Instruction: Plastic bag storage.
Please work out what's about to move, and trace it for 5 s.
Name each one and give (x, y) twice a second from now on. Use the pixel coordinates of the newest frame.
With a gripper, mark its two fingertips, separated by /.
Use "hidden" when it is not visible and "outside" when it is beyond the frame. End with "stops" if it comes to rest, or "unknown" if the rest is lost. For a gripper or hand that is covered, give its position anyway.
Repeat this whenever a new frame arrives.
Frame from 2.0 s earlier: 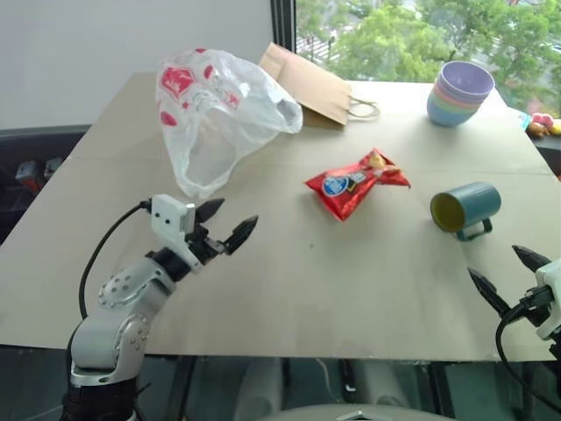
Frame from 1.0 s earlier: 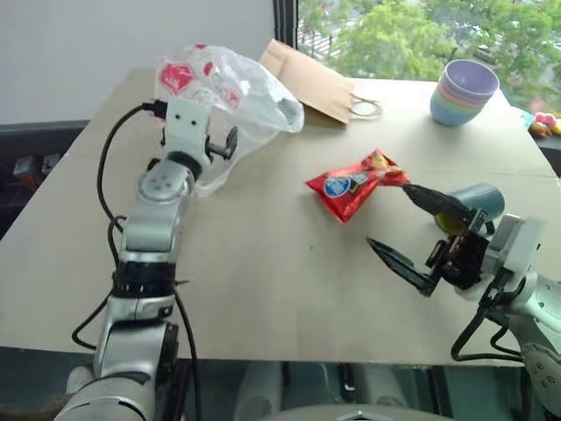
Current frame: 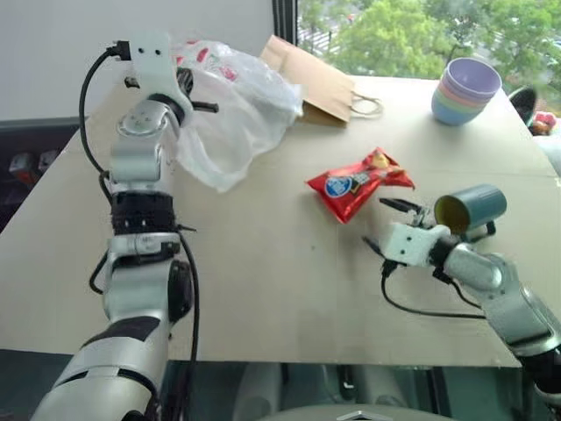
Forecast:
white plastic bag with red print: (226, 109) (219, 112) (230, 114) (224, 136) (222, 160) (232, 179) (230, 187) (237, 191) (241, 193) (239, 193) (227, 189)
red snack packet: (355, 182) (353, 182) (319, 170) (269, 176) (250, 179) (235, 168) (219, 172) (227, 174) (232, 175) (232, 175) hidden
teal mug: (465, 208) (465, 208) (465, 208) (462, 205) (462, 205) (462, 205) (462, 205) (462, 205) (453, 205) (386, 197) (248, 176)
left gripper: (181, 68)/(188, 70) (206, 96)/(214, 98) (204, 80)/(209, 84) (226, 103)/(230, 108) (228, 116)/(232, 120) (234, 134)/(236, 137) (228, 117)/(231, 120) (247, 123)/(250, 126) (262, 128)/(265, 131) (259, 120)/(262, 123) (256, 119)/(258, 122)
right gripper: (363, 237)/(380, 200) (352, 186)/(366, 153) (328, 171)/(332, 162) (279, 174)/(283, 168) (256, 176)/(260, 169) (242, 167)/(247, 152) (235, 178)/(245, 142) (369, 205)/(382, 179) (437, 222)/(455, 204) (389, 208)/(392, 198) (260, 174)/(266, 162)

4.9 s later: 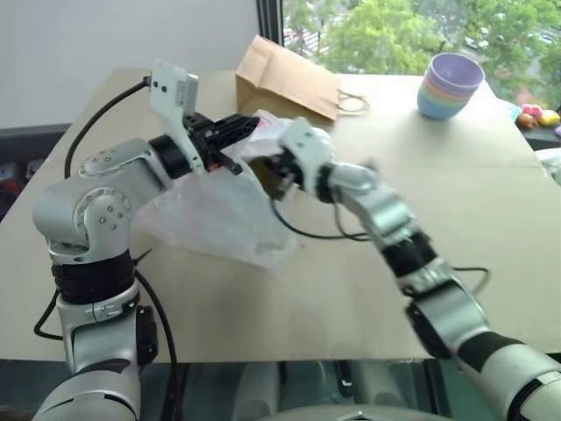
white plastic bag with red print: (230, 191) (216, 182) (197, 182) (201, 182) (201, 184) (196, 184) (195, 184) (193, 179) (196, 181) (201, 182) (215, 183)
teal mug: (256, 173) (218, 190) (201, 194) (207, 195) (211, 195) (212, 195) hidden hidden hidden hidden hidden
left gripper: (258, 117)/(259, 120) (247, 128)/(250, 130) (243, 141)/(246, 144) (208, 135)/(236, 150) (187, 114)/(221, 126) (219, 123)/(246, 137) (231, 146)/(256, 171) (227, 146)/(245, 164) (282, 179)/(286, 186) (259, 153)/(282, 175) (268, 137)/(289, 158)
right gripper: (261, 172)/(265, 163) (253, 184)/(273, 159) (263, 157)/(276, 134) (266, 211)/(272, 178) (249, 251)/(258, 206) (278, 217)/(295, 181) (323, 199)/(346, 170) (344, 203)/(366, 168) (348, 208)/(370, 171) (340, 206)/(361, 168) (346, 201)/(370, 166)

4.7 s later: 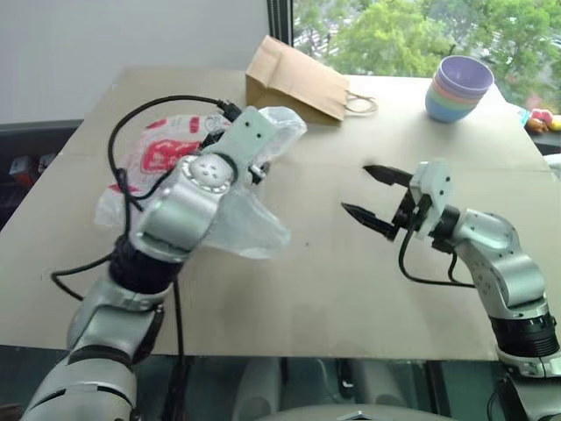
white plastic bag with red print: (202, 182) (224, 183) (247, 184) (272, 184) (272, 191) (261, 190) (261, 191) (264, 185) (276, 150) (309, 71) (334, 133)
red snack packet: hidden hidden hidden hidden hidden (250, 180) hidden hidden hidden (285, 104) (309, 128)
teal mug: hidden hidden hidden hidden hidden (252, 217) (252, 217) (251, 215) (259, 193) (297, 121) (317, 157)
left gripper: (242, 140)/(268, 166) (285, 135)/(303, 152) (328, 129)/(338, 139) (362, 122)/(369, 130) (343, 132)/(356, 150) (261, 141)/(272, 160) (198, 280)/(206, 294) (228, 248)/(236, 260) (240, 189)/(243, 193) outside (216, 65)/(224, 71)
right gripper: (341, 203)/(363, 167) (349, 200)/(374, 165) (358, 196)/(386, 164) (362, 201)/(393, 174) (355, 192)/(389, 174) (341, 173)/(370, 167) (360, 175)/(365, 174) (361, 166)/(366, 165) (364, 148)/(368, 146) outside (451, 123)/(459, 116)

